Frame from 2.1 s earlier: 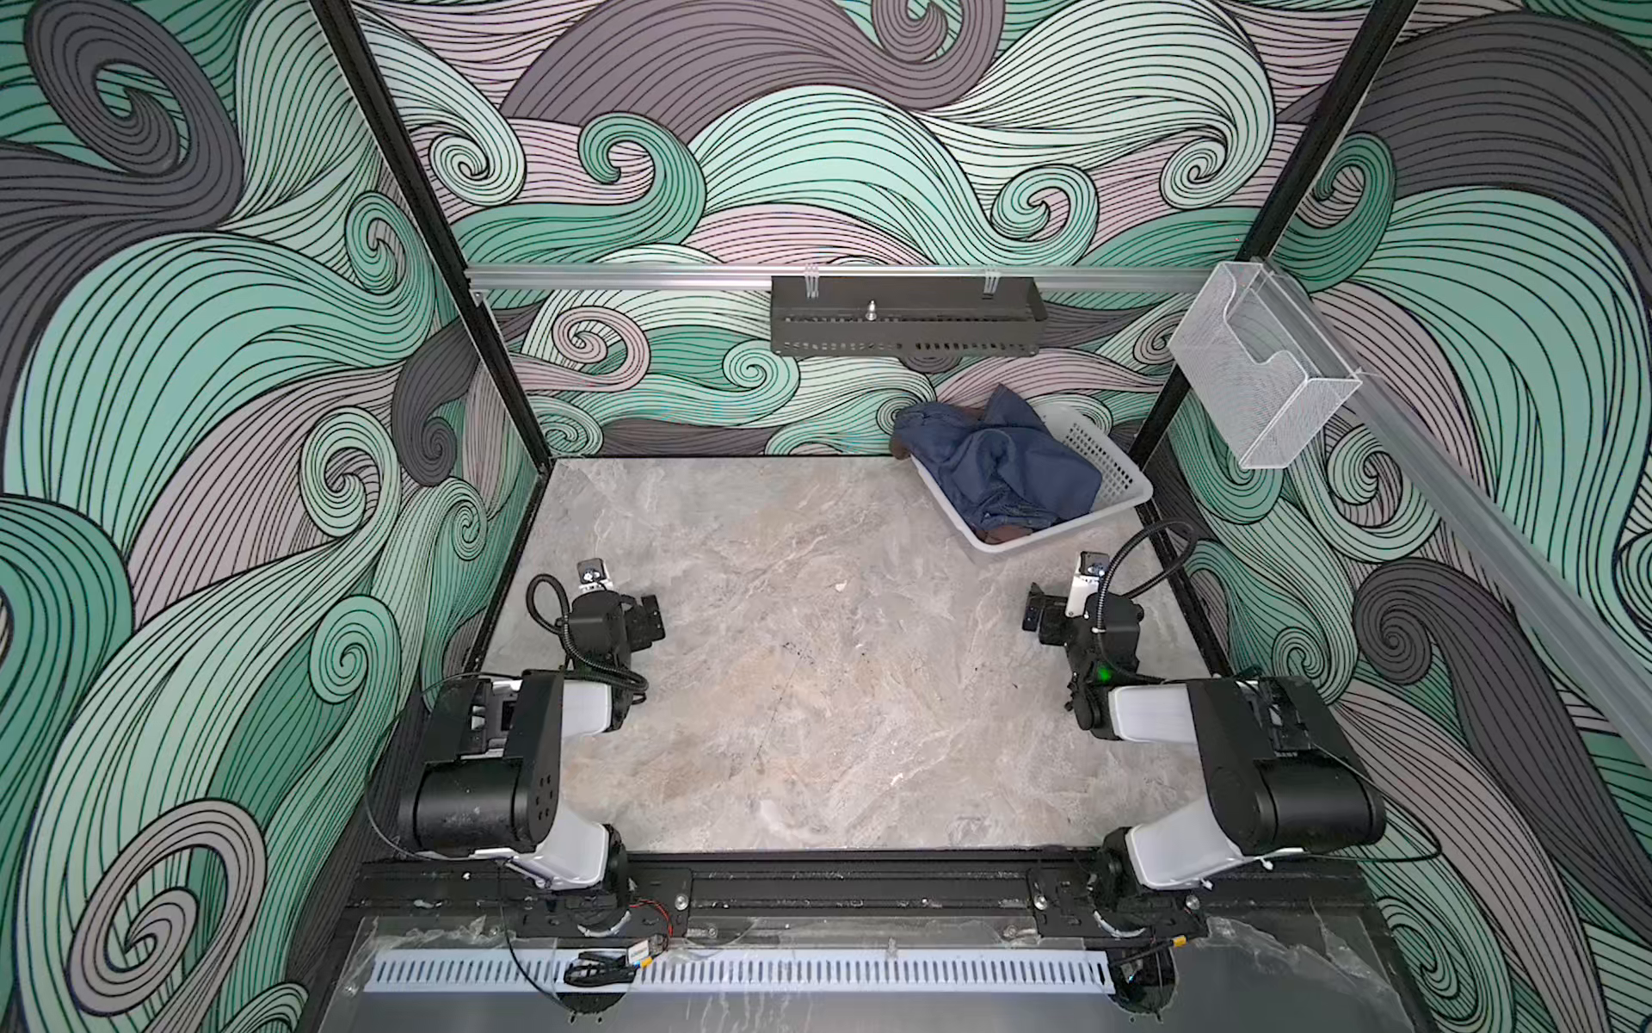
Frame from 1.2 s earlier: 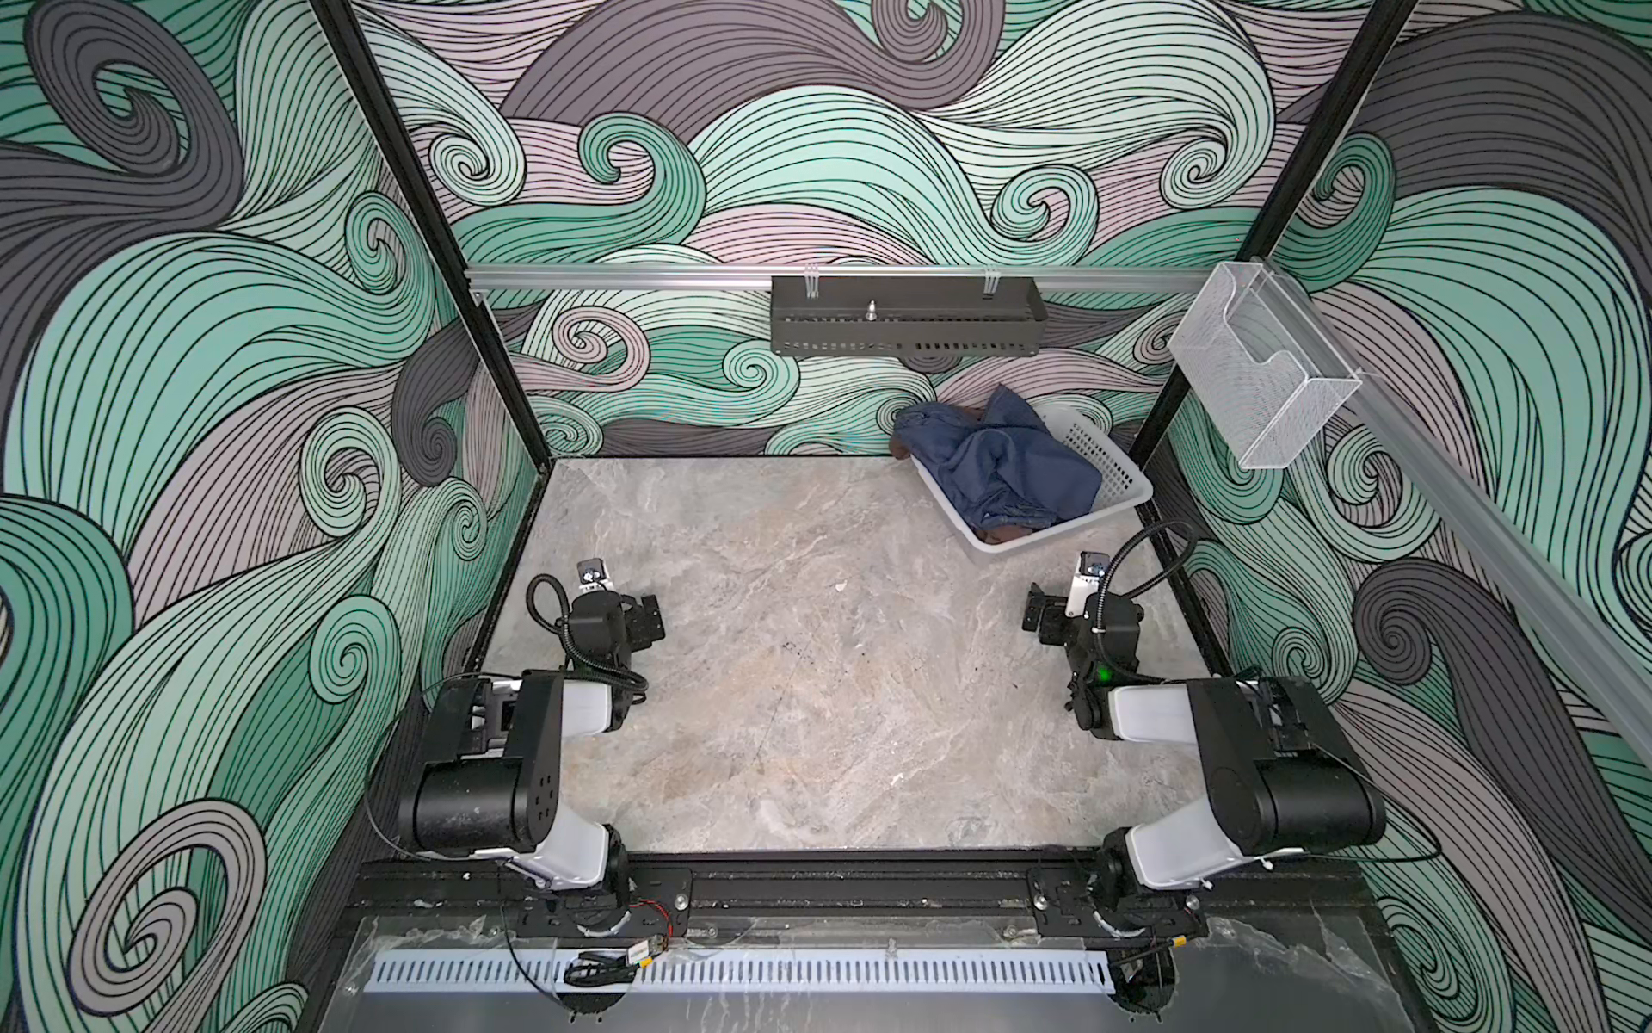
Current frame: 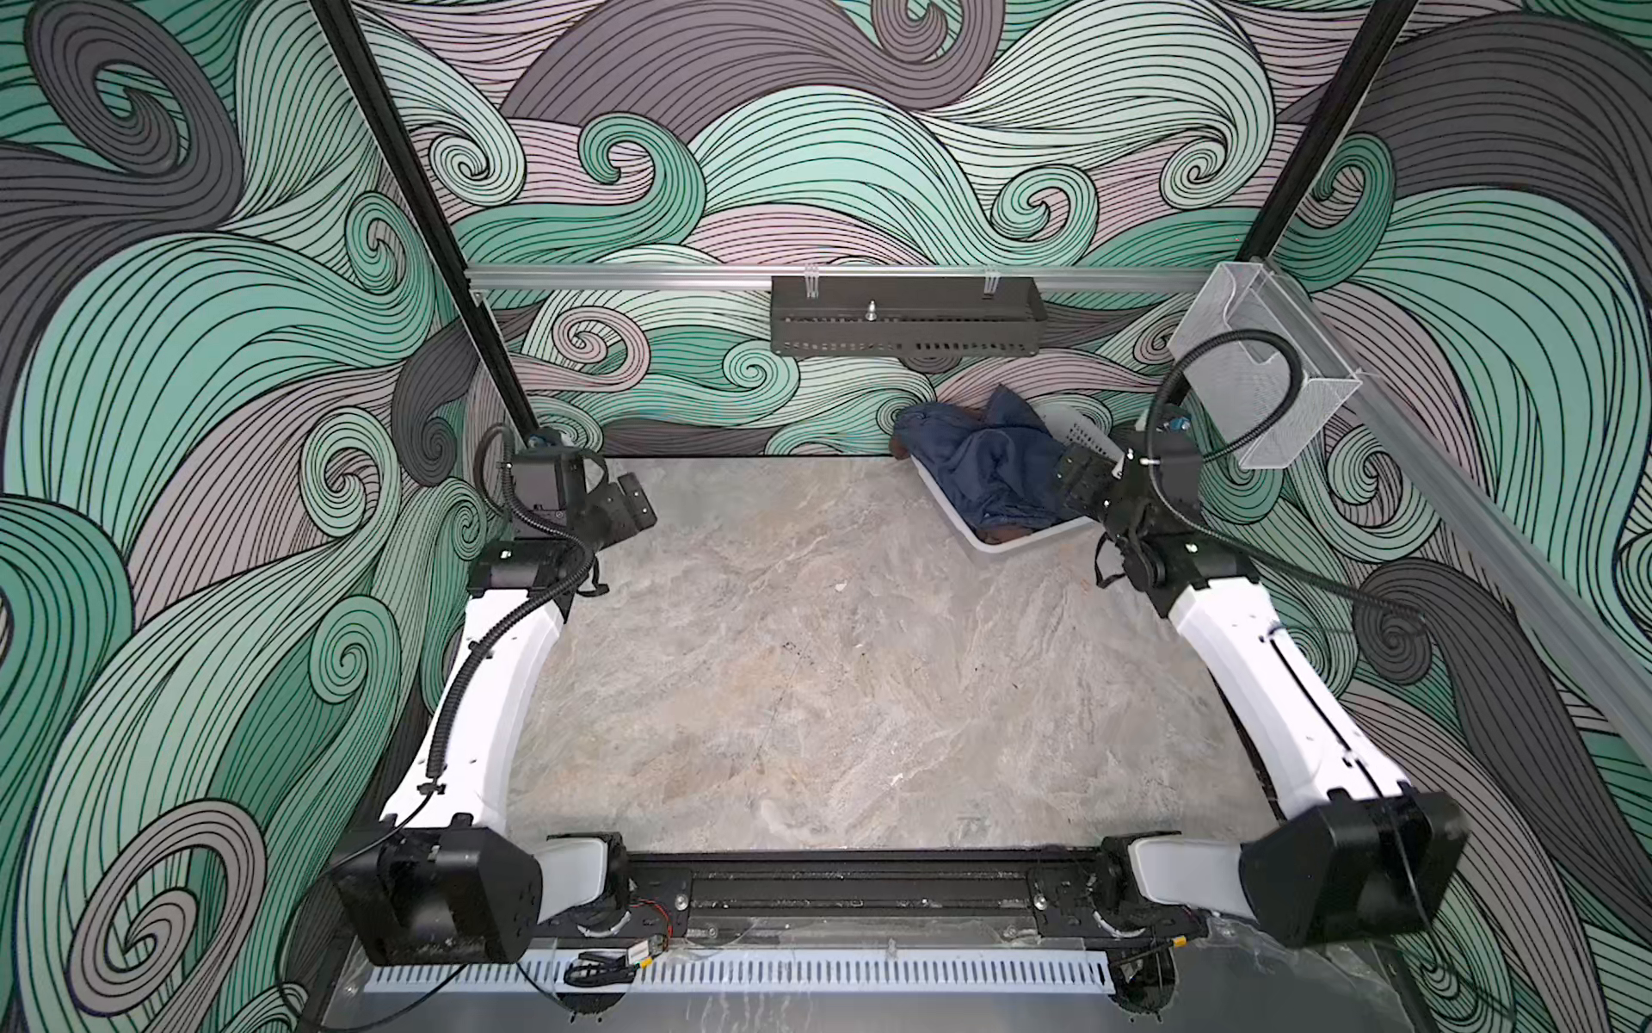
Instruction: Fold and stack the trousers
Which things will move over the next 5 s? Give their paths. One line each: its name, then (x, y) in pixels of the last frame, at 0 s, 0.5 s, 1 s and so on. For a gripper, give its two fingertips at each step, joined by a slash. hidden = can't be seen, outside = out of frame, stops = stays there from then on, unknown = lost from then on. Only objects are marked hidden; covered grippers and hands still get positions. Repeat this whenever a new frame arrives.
blue jeans: (999, 462) (999, 462) (999, 462) (1001, 438) (998, 408) (947, 440) (860, 524) (818, 549) (878, 629) stops
robot's left gripper: (581, 519)/(642, 492) (670, 569)/(729, 547) (687, 571)/(743, 550) (687, 572)/(744, 551) (664, 568)/(725, 548) (629, 582)/(694, 563) (600, 595)/(672, 576) (570, 594)/(648, 574) (601, 619)/(674, 602) (691, 702)/(743, 675) (740, 699)/(785, 672)
robot's right gripper: (1060, 454)/(1123, 485) (990, 466)/(1045, 491) (962, 458)/(1012, 481) (983, 458)/(987, 460) (1057, 311)/(1062, 313) (958, 340)/(963, 341) (870, 449)/(875, 449) (858, 461)/(862, 462) (1006, 578)/(1068, 597) (893, 668)/(954, 661) (843, 692)/(902, 683)

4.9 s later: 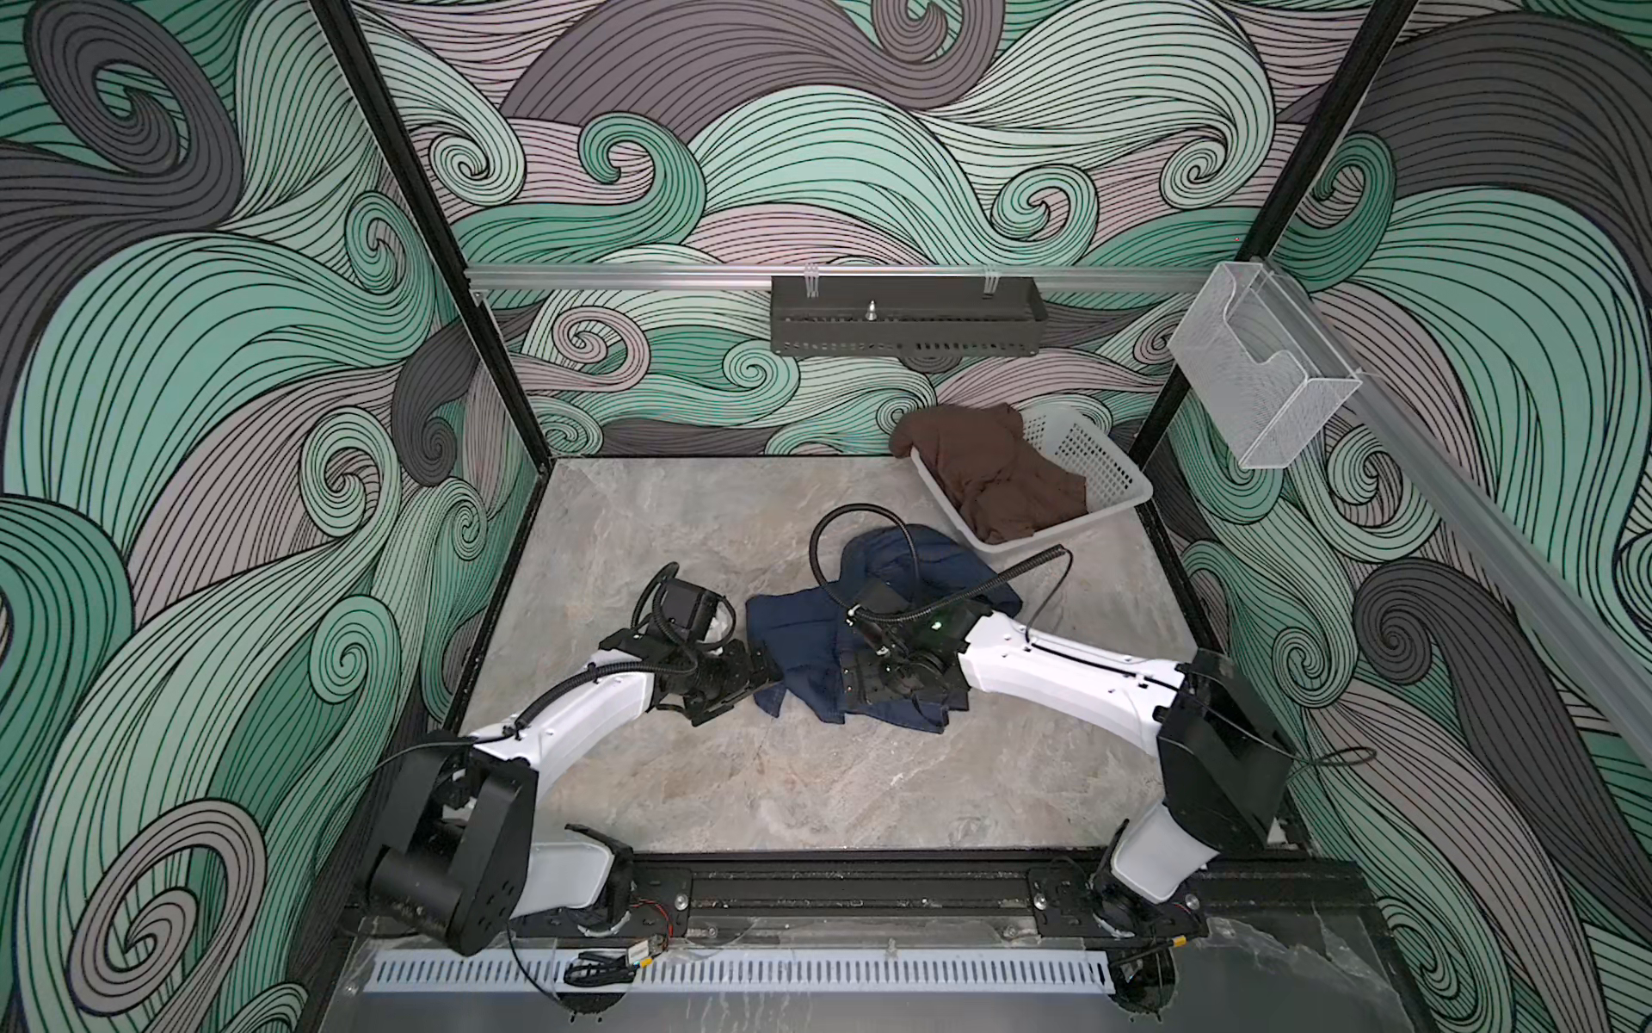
blue jeans: (880, 628) (880, 628) (853, 624) (839, 634) (848, 653) stops
robot's left gripper: (735, 702)/(782, 675) (772, 681)/(803, 660) (734, 605)/(735, 605) (619, 578)/(621, 577) (576, 613)/(618, 591) (580, 631)/(626, 604) (589, 638)/(633, 609) (583, 638)/(628, 608) (576, 643)/(622, 610) (603, 646)/(632, 622) (621, 656)/(648, 627)
robot's right gripper: (849, 689)/(911, 680) (852, 693)/(877, 689) (930, 634)/(933, 634) (1038, 639)/(1041, 641) (1061, 649)/(1113, 687) (1030, 701)/(1072, 747) (997, 730)/(1027, 771) (993, 738)/(1004, 755) (1019, 687)/(1020, 689) (1068, 642)/(1068, 644) (1081, 623)/(1081, 625)

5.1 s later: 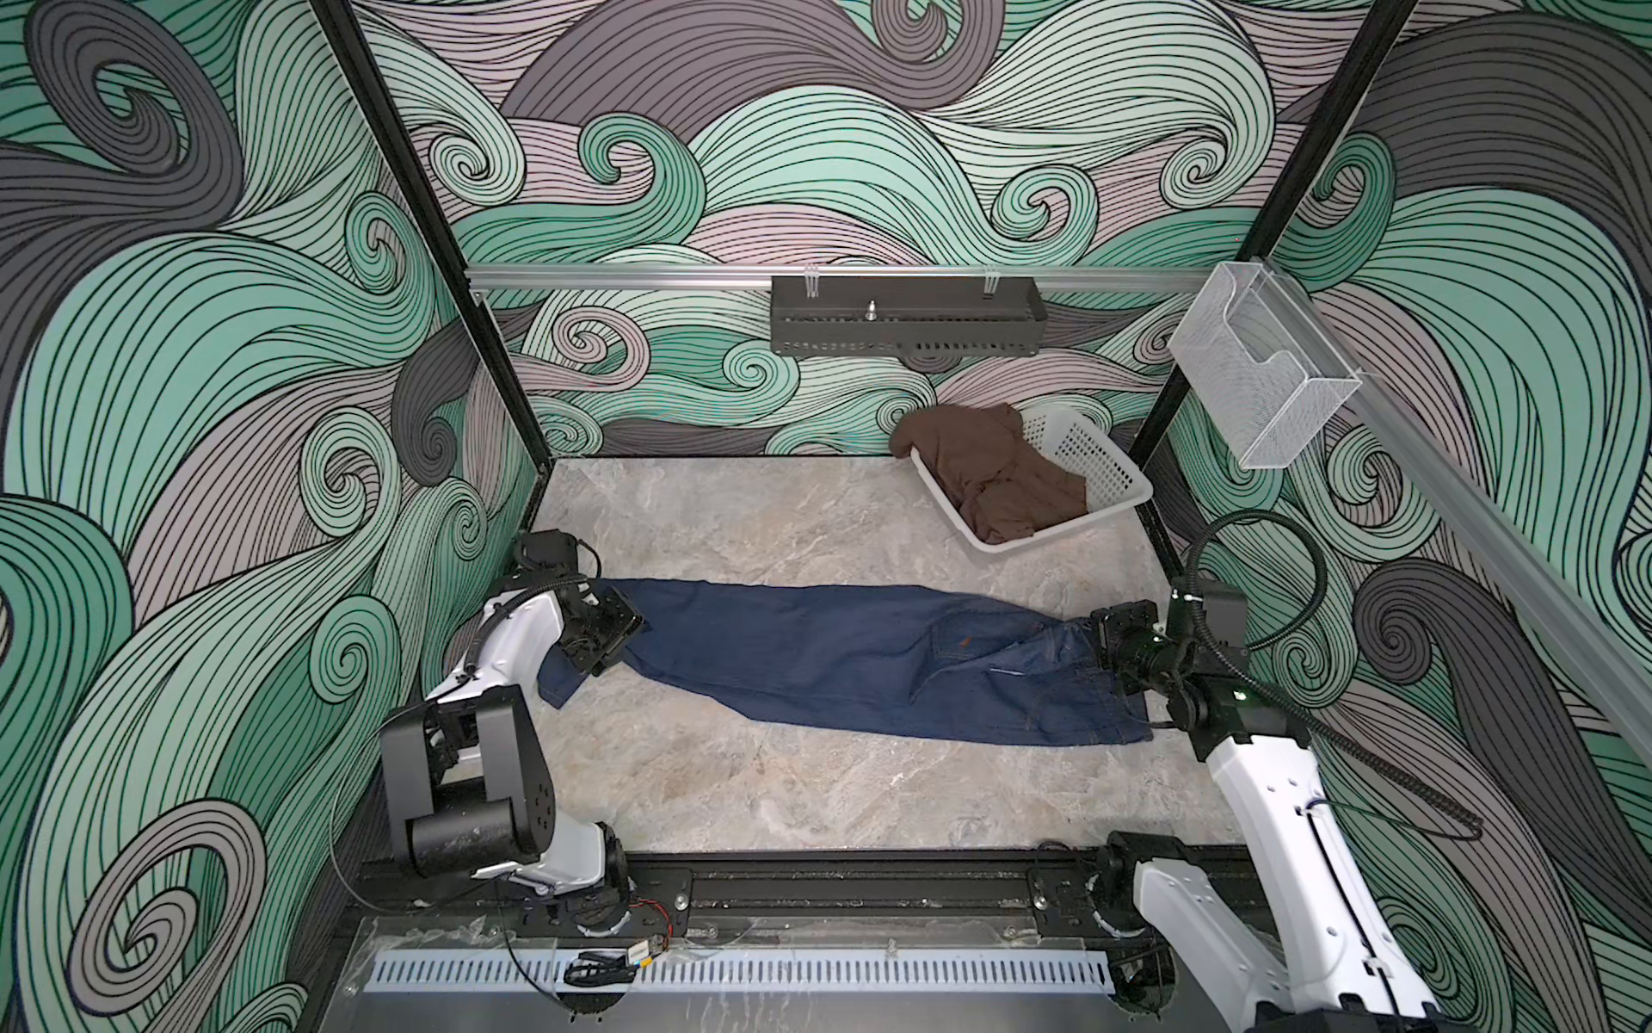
blue jeans: (852, 659) (852, 659) (810, 666) (839, 703) (852, 710) (870, 677) (878, 661) stops
robot's left gripper: (623, 654)/(648, 627) (627, 625)/(627, 624) (519, 588)/(519, 587) (517, 611)/(518, 610) (589, 599)/(590, 599) (618, 538)/(619, 537) (599, 515)/(621, 495) (610, 593)/(644, 570) (655, 634)/(693, 620) (654, 645)/(682, 638) (654, 627)/(691, 620)
robot's right gripper: (1083, 621)/(1083, 623) (1086, 616)/(1086, 618) (1114, 615)/(1114, 616) (1200, 650)/(1199, 652) (1133, 635)/(1133, 636) (1123, 580)/(1123, 581) (1118, 526)/(1130, 557) (1090, 545)/(1119, 589) (1027, 620)/(1062, 658) stops

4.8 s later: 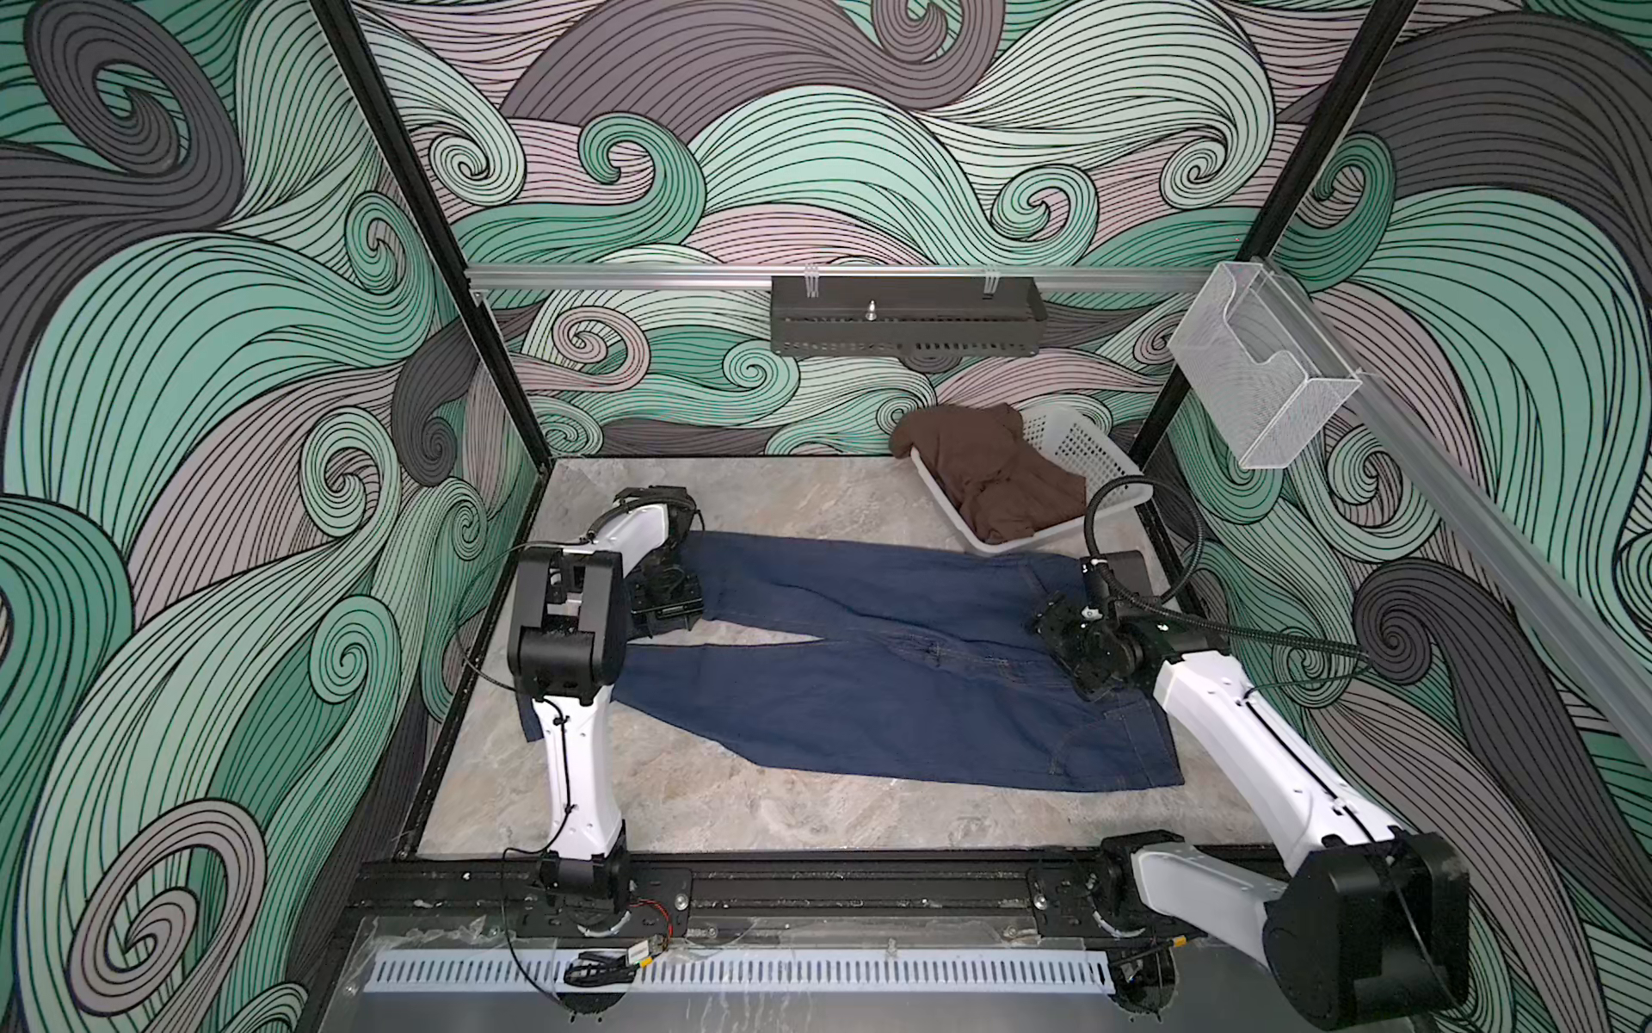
blue jeans: (878, 661) (875, 661) (870, 659) (865, 656) (863, 658) (862, 659) (862, 659) (862, 659) (862, 659) (848, 659) (842, 662)
robot's left gripper: (653, 636)/(689, 628) (660, 625)/(684, 621) (657, 590)/(658, 590) (546, 491)/(580, 482) (555, 620)/(595, 588) (540, 746)/(566, 694) (522, 774)/(540, 727) (528, 760)/(541, 721) (532, 731)/(533, 730) (455, 639)/(456, 637) (504, 675)/(505, 673)
robot's right gripper: (1025, 621)/(1061, 659) (1025, 621)/(1060, 659) (1025, 622)/(1060, 660) (1031, 623)/(1068, 660) (1061, 625)/(1099, 667) (1061, 657)/(1100, 699) (1052, 662)/(1090, 703) (1046, 661)/(1083, 701) (1044, 660)/(1082, 700) (1087, 653)/(1128, 699) (1108, 711)/(1147, 764)

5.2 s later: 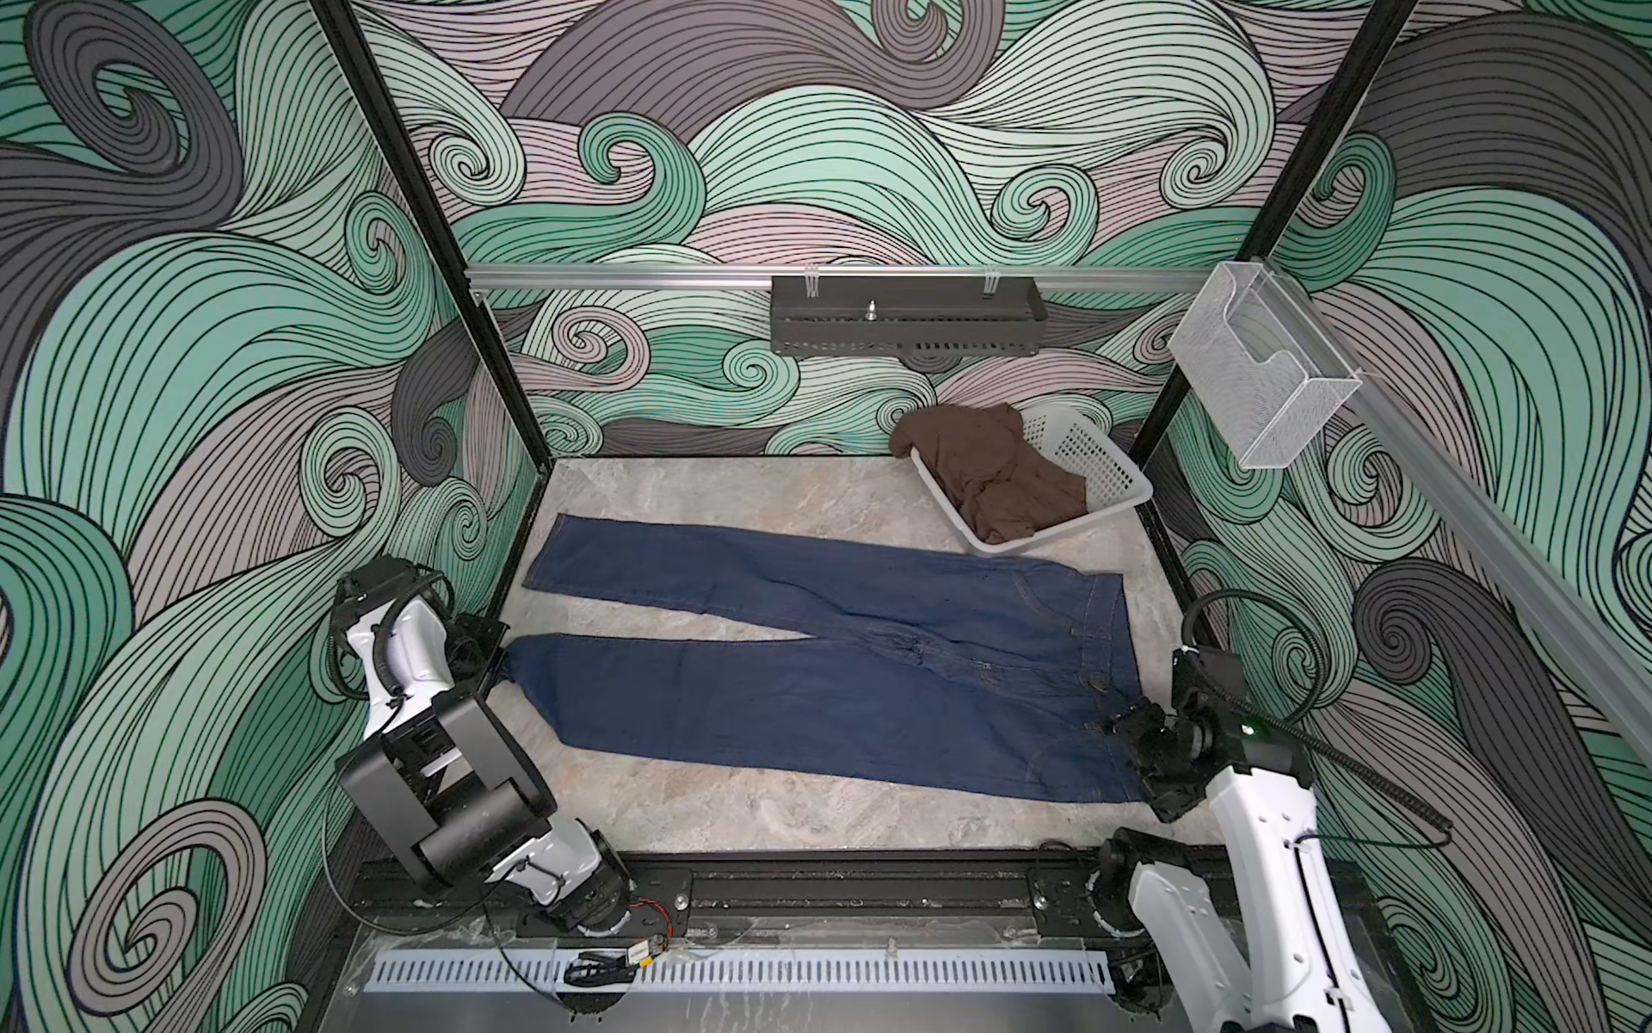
blue jeans: (842, 664) (842, 664) (834, 647) (834, 644) (833, 643) (830, 627) (813, 587) (827, 634) (836, 671) stops
robot's left gripper: (505, 674)/(506, 672) (505, 668)/(506, 667) (495, 654)/(495, 653) (492, 655)/(493, 653) (489, 655)/(489, 653) (476, 632)/(477, 631) (453, 574)/(453, 572) (455, 661)/(456, 659) (436, 705)/(437, 703) (429, 716)/(448, 663) (510, 637)/(529, 600)
robot's right gripper: (1106, 733)/(1143, 790) (1076, 764)/(1104, 818) (1071, 673)/(1089, 719) (1108, 698)/(1131, 756) (1111, 725)/(1125, 757) (1133, 678)/(1134, 680) (1143, 585)/(1144, 588) (1133, 706)/(1134, 708) (1152, 759)/(1153, 761) (1141, 693)/(1175, 768) (1096, 655)/(1106, 676)

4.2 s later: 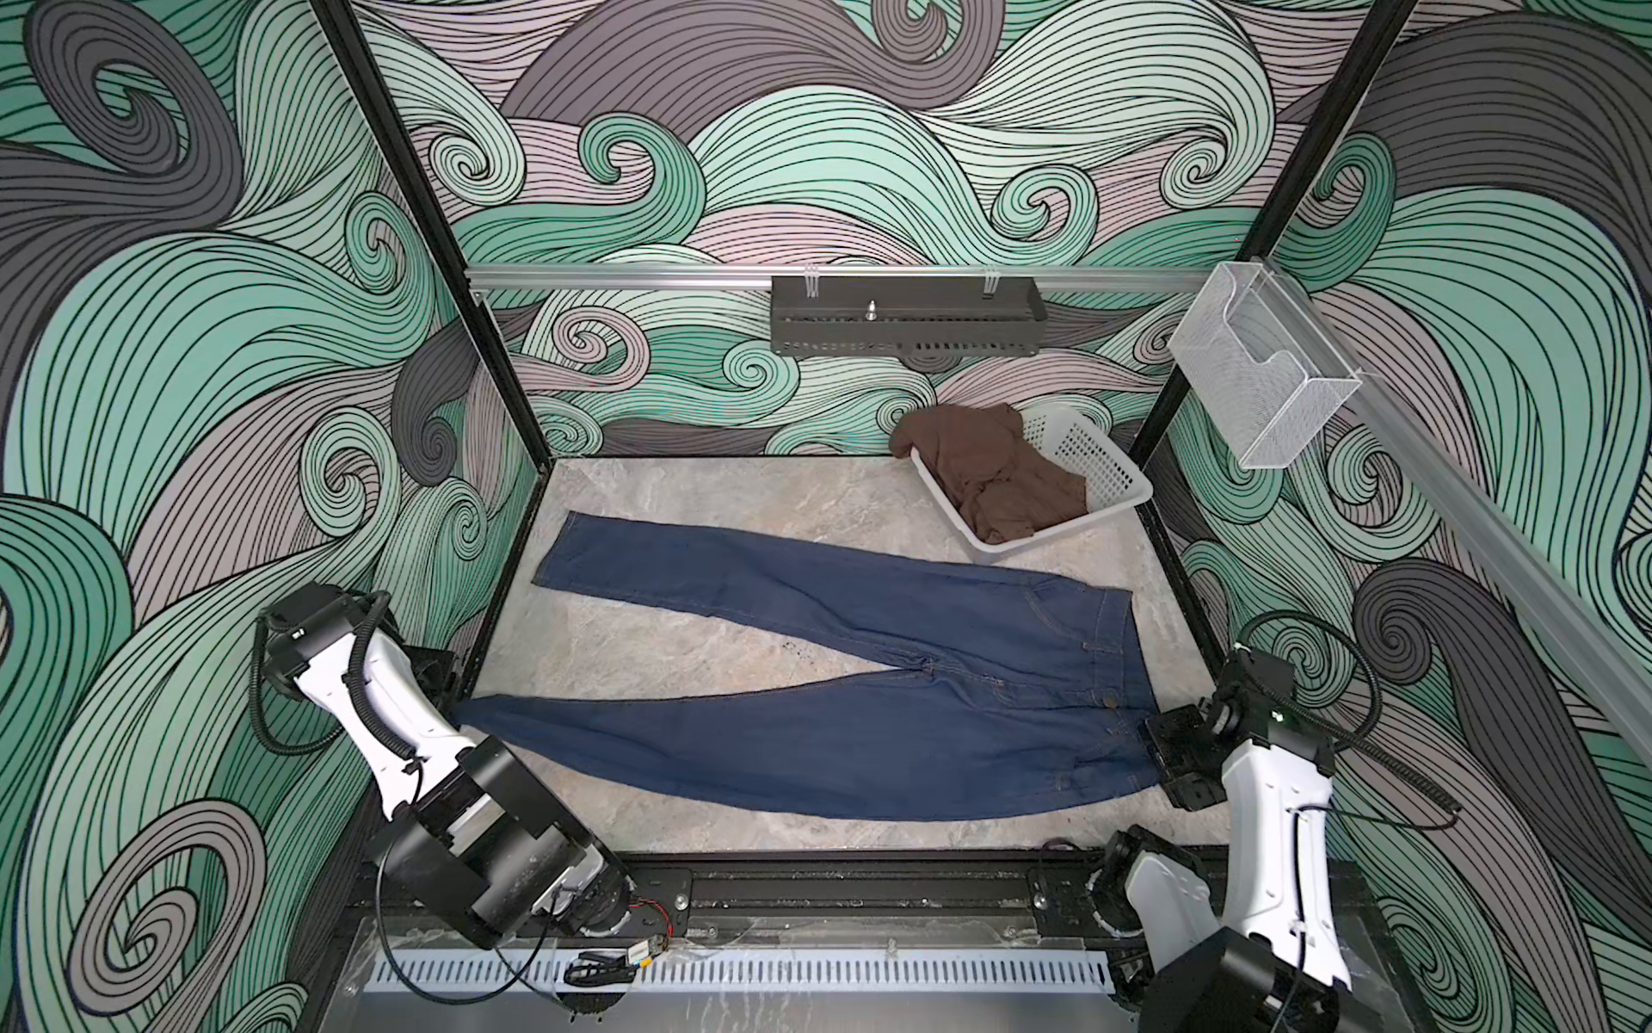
robot's left gripper: (439, 725)/(447, 706) (450, 681)/(469, 631) (519, 635)/(539, 597) (522, 620)/(543, 583) (554, 611)/(577, 577) (557, 609)/(580, 576) (557, 609)/(580, 576) (557, 609)/(580, 576) (557, 609)/(580, 576) (559, 606)/(582, 573) (559, 588)/(582, 555)
robot's right gripper: (1144, 742)/(1163, 782) (1135, 661)/(1162, 723) (1085, 653)/(1093, 670) (1100, 593)/(1120, 627) (1117, 603)/(1136, 629) (1111, 611)/(1119, 621) (1111, 602)/(1112, 603) (1115, 574)/(1125, 587) (1110, 586)/(1110, 587) (1126, 549)/(1133, 558) (1081, 597)/(1083, 599)

